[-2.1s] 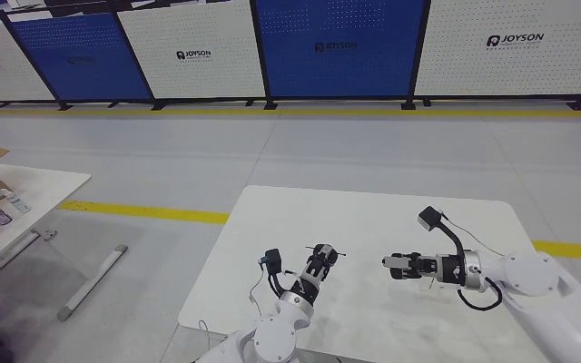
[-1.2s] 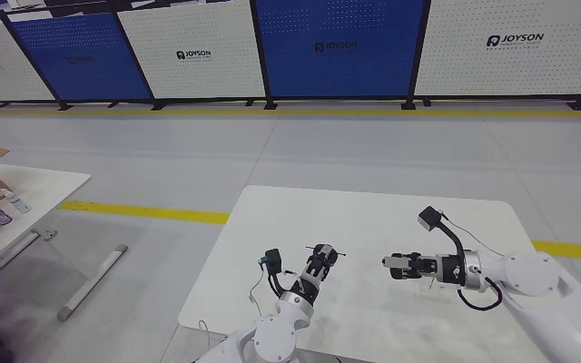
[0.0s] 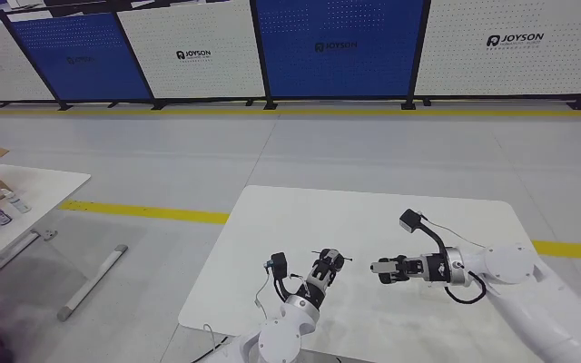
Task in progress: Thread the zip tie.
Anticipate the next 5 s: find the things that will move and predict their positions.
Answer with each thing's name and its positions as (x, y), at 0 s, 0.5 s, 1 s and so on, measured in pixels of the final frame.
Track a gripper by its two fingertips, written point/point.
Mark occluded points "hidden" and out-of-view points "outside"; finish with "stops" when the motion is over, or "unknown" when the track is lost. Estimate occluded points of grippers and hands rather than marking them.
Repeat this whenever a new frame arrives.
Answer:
black zip tie: (332, 256) (339, 260) (341, 261) (343, 262) stops
robot's left gripper: (336, 248)/(336, 248) (343, 253)/(343, 252) (346, 254)/(346, 254) (346, 254)/(347, 254) (348, 256)/(348, 256) (349, 257)/(349, 257) (349, 259)/(350, 256) (342, 276)/(347, 246) (341, 272)/(345, 243) (348, 261)/(349, 257) (349, 260)/(349, 260)
robot's right gripper: (373, 267)/(378, 272) (365, 266)/(369, 272) (364, 266)/(366, 273) (361, 267)/(362, 271) stops

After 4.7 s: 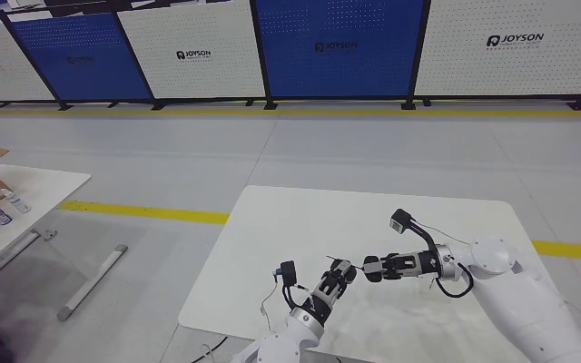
black zip tie: (346, 263) (346, 265) (347, 268) (347, 268) (346, 266) (341, 258) (340, 259) (330, 264) stops
robot's left gripper: (348, 259)/(348, 259) (348, 261)/(348, 261) (348, 264)/(348, 264) (348, 264)/(348, 264) (348, 264)/(348, 264) (341, 254)/(341, 254) (341, 254)/(341, 254) (333, 260)/(333, 259) (322, 258)/(322, 258) (327, 268)/(327, 267) (330, 262)/(330, 261)
robot's right gripper: (362, 269)/(362, 269) (361, 267)/(361, 269) (384, 260)/(381, 271) (384, 259)/(382, 271) (409, 255)/(396, 268) stops

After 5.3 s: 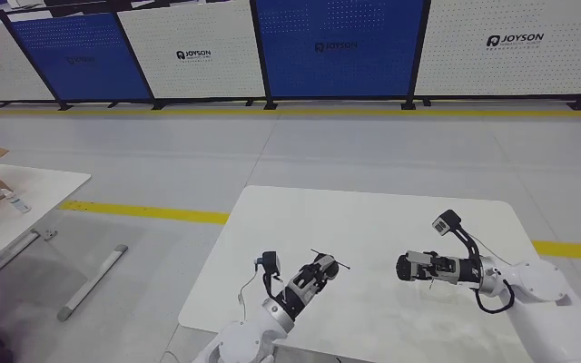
black zip tie: (330, 259) (331, 257) (332, 254) (326, 250) (326, 252) (325, 258) (322, 261) (314, 254) (306, 248) (299, 243) (304, 244)
robot's left gripper: (332, 254)/(332, 254) (334, 251)/(334, 250) (334, 249)/(334, 249) (327, 244)/(327, 244) (326, 247)/(326, 247) (338, 268)/(338, 267) (320, 260)/(320, 259) (322, 254)/(322, 253) (304, 240)/(304, 239) (300, 235)/(299, 235) (304, 237)/(304, 237)

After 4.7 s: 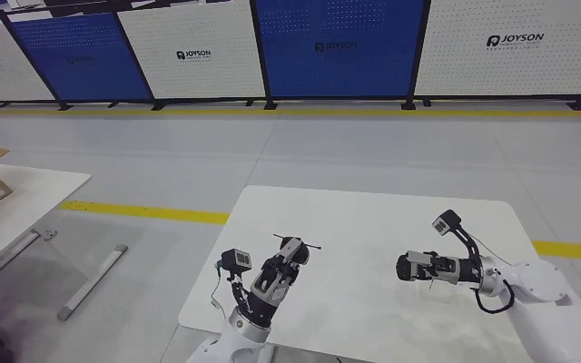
black zip tie: (297, 241) (310, 246) (310, 246) (310, 246) (310, 247) (310, 248) (313, 262) (310, 270) (310, 258) (310, 244) (308, 240)
robot's left gripper: (298, 236)/(298, 236) (311, 241)/(311, 241) (312, 242)/(312, 242) (312, 242)/(312, 242) (312, 242)/(312, 242) (312, 243)/(312, 243) (315, 259)/(316, 259) (314, 266)/(314, 266) (313, 260)/(313, 260) (313, 241)/(313, 241) (305, 230)/(305, 230)

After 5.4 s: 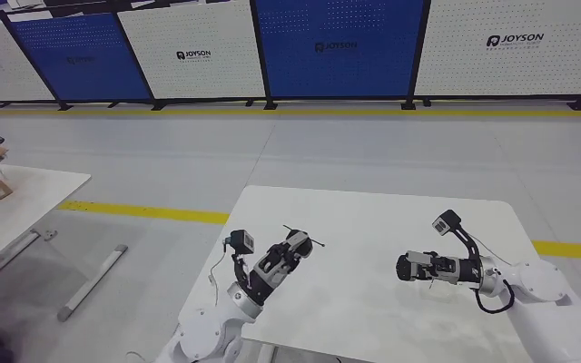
black zip tie: (304, 235) (312, 243) (313, 246) (317, 250) (322, 252) stops
robot's left gripper: (306, 231)/(306, 230) (314, 240)/(315, 239) (316, 245)/(316, 244) (324, 244)/(324, 244) (324, 248)/(324, 248) stops
robot's right gripper: (409, 255)/(396, 268) (409, 255)/(396, 268) (409, 255)/(396, 268) (409, 255)/(396, 268) (409, 255)/(396, 268) (409, 255)/(396, 268) (411, 253)/(408, 264) (416, 253)/(433, 265) (426, 248)/(455, 265) (416, 245)/(453, 267) (415, 249)/(458, 271)

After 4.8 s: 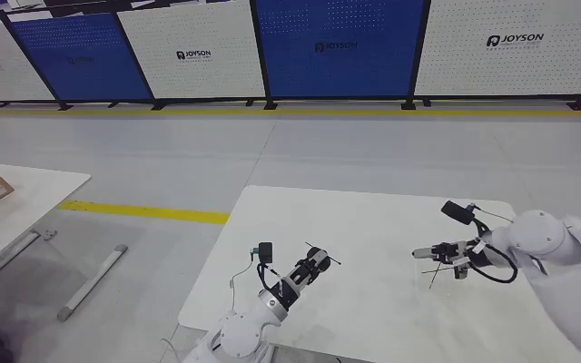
robot's right gripper: (413, 253)/(454, 270) (415, 250)/(458, 272) (412, 255)/(460, 273) (409, 264)/(456, 275) (417, 262)/(453, 274) (425, 266)/(450, 276) (428, 269)/(444, 276) (424, 270)/(444, 278) (422, 271)/(439, 279) (422, 273)/(440, 281) (425, 276)/(439, 282)

